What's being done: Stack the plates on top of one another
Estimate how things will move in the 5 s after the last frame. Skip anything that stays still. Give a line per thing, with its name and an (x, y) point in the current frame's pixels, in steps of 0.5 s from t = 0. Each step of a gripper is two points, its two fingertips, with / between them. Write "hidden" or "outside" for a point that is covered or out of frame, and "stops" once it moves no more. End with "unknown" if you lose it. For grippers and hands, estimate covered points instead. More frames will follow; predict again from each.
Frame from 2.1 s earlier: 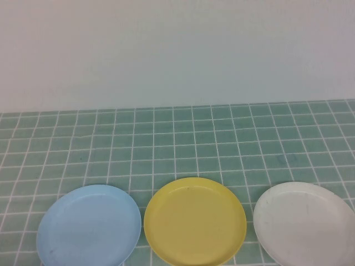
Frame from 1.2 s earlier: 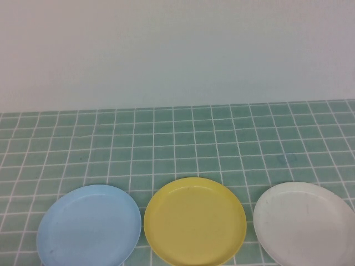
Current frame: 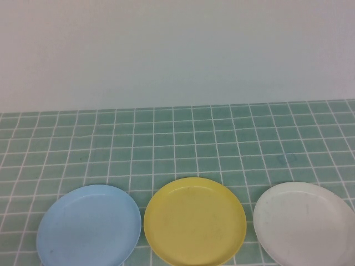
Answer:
light blue plate: (89, 228) (89, 228) (89, 228) (89, 228) (89, 228) (89, 228) (89, 228) (89, 228) (89, 224) (88, 208) (98, 183)
robot's left gripper: outside outside outside outside (1, 190)/(1, 190) (51, 202)/(51, 202) (30, 215)/(30, 215) (24, 234)/(40, 223) (41, 239)/(52, 231) (48, 235)/(48, 235) (43, 190)/(43, 190)

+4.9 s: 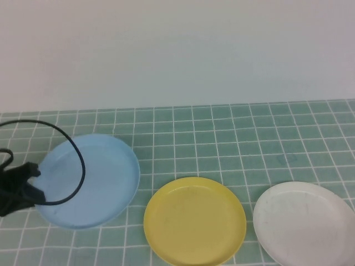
light blue plate: (86, 181) (145, 188) (178, 205) (183, 208) (188, 206) (193, 217) (195, 221) stops
robot's left gripper: (42, 199)/(42, 199) (96, 191)/(96, 191) (131, 209)/(131, 209) (137, 208)/(137, 208) (143, 207)/(143, 207) (149, 213)/(150, 213) (143, 218)/(152, 216) (146, 189)/(146, 189) (170, 165)/(170, 165) (159, 137)/(159, 137) (58, 100)/(58, 100)

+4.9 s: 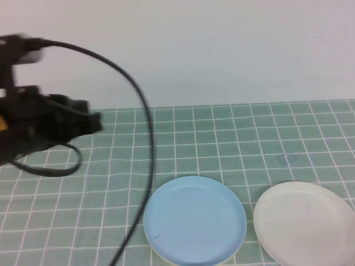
robot's left gripper: (84, 102)/(84, 102) outside outside outside outside stops

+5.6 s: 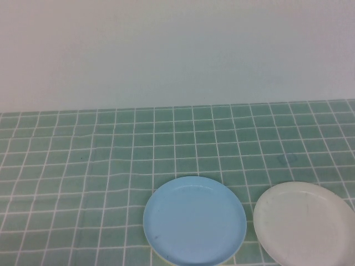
white plate: (307, 226) (307, 226) (307, 226) (307, 227) (308, 221) (271, 179) (217, 179) (203, 192) (199, 206) (195, 219) (195, 219)
robot's right gripper: outside outside outside outside outside (325, 175)/(326, 175) (265, 162)/(266, 161) (237, 183)/(237, 183) (231, 194)/(237, 191) (230, 192)/(242, 186) (264, 118)/(265, 118)

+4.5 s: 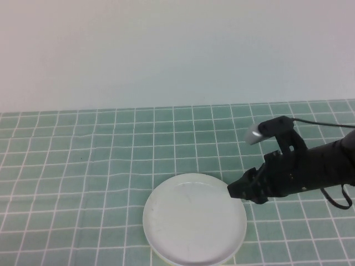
robot's right gripper: (230, 192)/(242, 186) (264, 118)/(265, 118) (303, 53)/(303, 53) outside outside outside outside outside outside outside outside

